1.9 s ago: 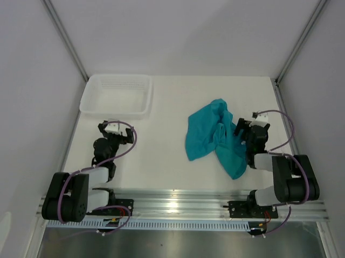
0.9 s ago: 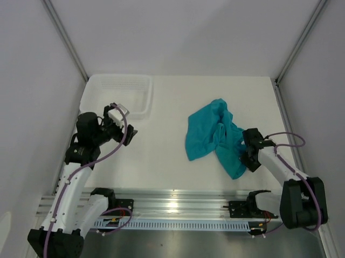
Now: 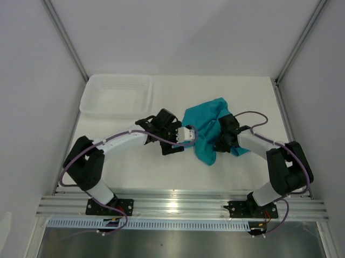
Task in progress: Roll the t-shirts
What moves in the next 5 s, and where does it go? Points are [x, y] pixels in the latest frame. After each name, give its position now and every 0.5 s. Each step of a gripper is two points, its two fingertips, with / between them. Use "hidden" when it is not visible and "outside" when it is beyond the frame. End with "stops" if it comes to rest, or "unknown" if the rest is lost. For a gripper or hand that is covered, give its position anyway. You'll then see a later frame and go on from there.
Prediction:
teal t-shirt: [211, 130] [212, 130] [213, 129] [198, 127] [207, 106] [218, 63] [211, 106] [207, 118] stops
robot's left gripper: [173, 137]/[175, 152] [181, 136]/[180, 150] [178, 141]/[178, 141] [144, 97]/[144, 97] [143, 70]/[143, 70] [141, 39]/[141, 39] [147, 100]/[147, 100] [146, 120]/[146, 120] [147, 123]/[147, 123] [148, 126]/[148, 126] [148, 127]/[148, 127]
robot's right gripper: [216, 149]/[216, 149] [222, 151]/[222, 151] [228, 149]/[228, 149] [255, 120]/[255, 120] [277, 87]/[277, 87] [296, 41]/[296, 41] [259, 119]/[259, 119] [254, 136]/[254, 136] [255, 127]/[263, 136] [236, 147]/[244, 155] [231, 150]/[234, 153]

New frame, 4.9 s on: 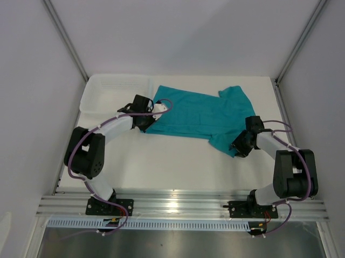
teal t-shirt: [206, 118] [206, 119] [204, 125] [202, 129] [201, 127] [201, 124] stops
robot's left gripper: [148, 127]/[148, 127] [147, 128]/[147, 128] [141, 141]/[141, 141] [140, 147]/[140, 147] [143, 138]/[143, 138] [141, 133]/[141, 133] [142, 130]/[142, 131] [137, 122]/[143, 127] [136, 130]/[140, 136] [138, 135]/[142, 142] [139, 136]/[139, 136]
robot's right gripper: [230, 150]/[235, 154] [233, 153]/[233, 153] [233, 164]/[233, 164] [238, 166]/[238, 166] [240, 144]/[240, 144] [241, 135]/[241, 135] [240, 134]/[240, 134] [240, 127]/[245, 131] [246, 142]/[251, 146] [244, 152]/[248, 155] [249, 154]/[249, 154]

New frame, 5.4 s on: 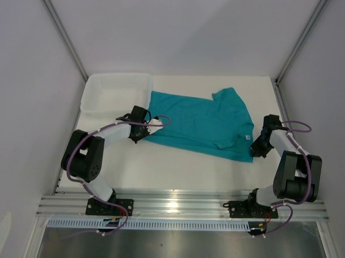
robot's left gripper: [138, 138]/[138, 138] [132, 143]/[136, 150] [133, 133]/[138, 140] [133, 137]/[138, 143] [133, 137]/[138, 143] [132, 137]/[137, 143] [132, 137]/[137, 143] [132, 138]/[138, 145] [132, 139]/[137, 147] [135, 144]/[136, 144] [134, 149]/[134, 149]
robot's right gripper: [252, 156]/[252, 156] [252, 155]/[257, 159] [235, 147]/[235, 147] [229, 150]/[229, 150] [225, 138]/[225, 138] [220, 133]/[220, 133] [219, 130]/[219, 130] [222, 125]/[224, 126] [249, 151]/[255, 157] [245, 153]/[248, 158] [250, 156]/[250, 156]

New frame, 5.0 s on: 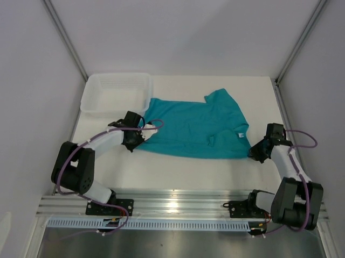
teal t-shirt: [196, 128] [196, 135] [195, 141] [194, 146] stops
robot's left gripper: [134, 148]/[134, 148] [132, 160]/[132, 160] [131, 168]/[131, 168] [125, 171]/[129, 180] [130, 157]/[134, 164] [130, 151]/[135, 157] [132, 154]/[137, 159] [134, 157]/[137, 161] [136, 157]/[136, 157] [134, 156]/[134, 156] [130, 152]/[136, 158]
robot's right gripper: [249, 156]/[249, 156] [251, 165]/[251, 165] [254, 169]/[254, 169] [255, 162]/[261, 172] [239, 149]/[245, 154] [219, 152]/[226, 155] [210, 155]/[216, 157] [210, 156]/[214, 157] [213, 156]/[213, 156] [212, 153]/[214, 154] [216, 142]/[223, 146]

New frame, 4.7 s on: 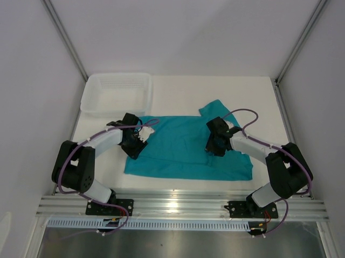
teal t-shirt: [192, 145] [192, 145] [192, 145] [192, 145] [192, 145] [190, 148] [189, 151] [189, 154] stops
robot's left gripper: [132, 154]/[136, 158] [129, 149]/[135, 155] [128, 167]/[132, 175] [129, 165]/[133, 174] [132, 169]/[132, 169] [132, 170]/[132, 170] [130, 176]/[130, 176] [126, 172]/[130, 183] [128, 139]/[134, 145] [128, 124]/[134, 129] [132, 123]/[138, 127]
robot's right gripper: [208, 151]/[214, 154] [243, 145]/[249, 151] [246, 164]/[251, 170] [241, 172]/[246, 179] [242, 175]/[242, 176] [240, 177]/[240, 177] [238, 180]/[238, 180] [237, 178]/[241, 185] [235, 127]/[245, 134] [219, 106]/[227, 110] [215, 107]/[223, 110]

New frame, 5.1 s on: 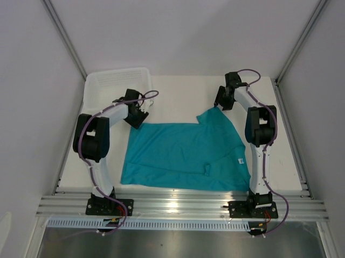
teal t-shirt: [189, 154] [189, 154] [188, 155] [187, 156] [186, 163] [186, 164] stops
robot's left gripper: [133, 124]/[138, 128] [135, 127]/[135, 128] [135, 130]/[135, 130] [133, 129]/[133, 129] [130, 142]/[130, 142] [129, 144]/[129, 144] [128, 148]/[128, 148] [128, 151]/[128, 151] [128, 153]/[130, 155] [125, 153]/[130, 158] [124, 153]/[130, 159]
robot's right gripper: [215, 108]/[222, 110] [214, 112]/[218, 113] [218, 115]/[218, 115] [227, 120]/[227, 120] [231, 142]/[231, 142] [233, 149]/[233, 149] [234, 156]/[234, 156] [235, 161]/[235, 161] [233, 163]/[238, 166] [217, 144]/[224, 146] [208, 149]/[213, 149]

